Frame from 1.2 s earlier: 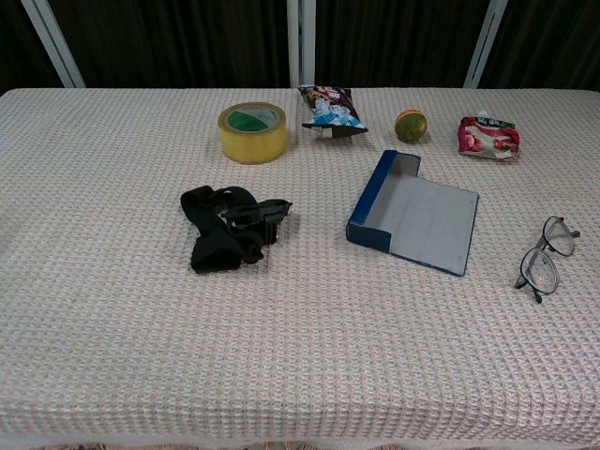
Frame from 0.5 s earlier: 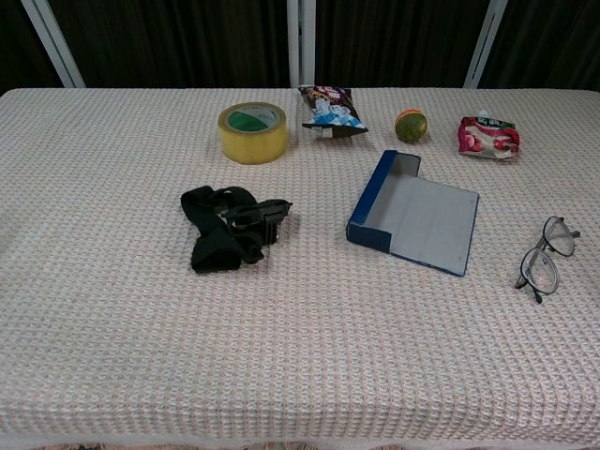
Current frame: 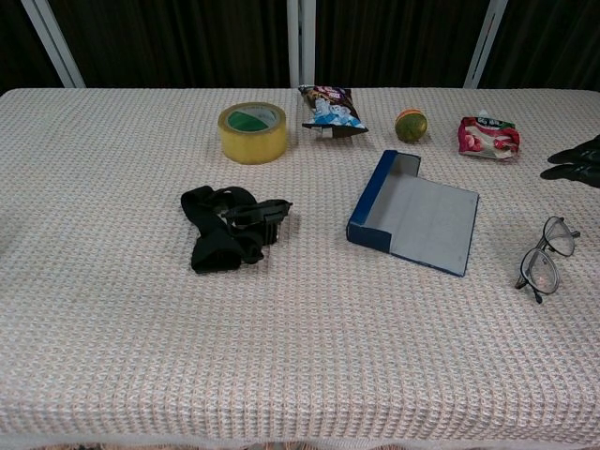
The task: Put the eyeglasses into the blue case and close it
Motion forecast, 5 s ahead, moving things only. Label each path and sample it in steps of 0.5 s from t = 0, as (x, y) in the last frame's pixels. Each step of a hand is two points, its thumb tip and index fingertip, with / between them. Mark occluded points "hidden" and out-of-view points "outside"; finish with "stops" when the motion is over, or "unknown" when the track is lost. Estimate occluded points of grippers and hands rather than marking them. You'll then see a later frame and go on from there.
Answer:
round wire-frame eyeglasses: (548, 256) (548, 256) (545, 255) (545, 255) (549, 254) (500, 231) (445, 209) (412, 201) (402, 202) stops
five-fingered robot hand: (598, 239)/(541, 175) (572, 264)/(496, 206) (551, 260)/(511, 236) (548, 252)/(535, 244) (548, 248)/(543, 244) (503, 225)/(498, 222) (451, 205)/(446, 202) (415, 198)/(411, 195) (405, 198)/(368, 163) (444, 213)/(377, 152) (475, 235)/(399, 171)

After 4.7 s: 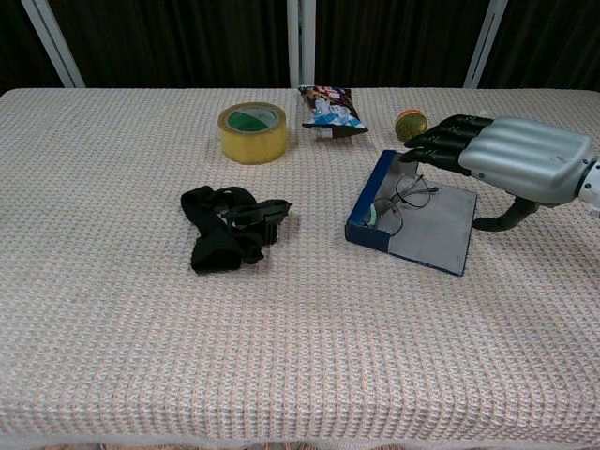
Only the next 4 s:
round wire-frame eyeglasses: (399, 202) (395, 201) (370, 195) (363, 193) (394, 200) (431, 214) (415, 220) hidden hidden
blue eyeglass case: (412, 215) (407, 212) (381, 201) (369, 196) (397, 203) (438, 214) (419, 216) (412, 217) (412, 217)
five-fingered robot hand: (472, 223)/(399, 158) (469, 237)/(395, 175) (432, 227)/(372, 175) (413, 211)/(391, 202) (439, 191)/(428, 193) (479, 185)/(468, 188) (437, 192)/(422, 186) (419, 209)/(365, 126) (505, 156)/(475, 51)

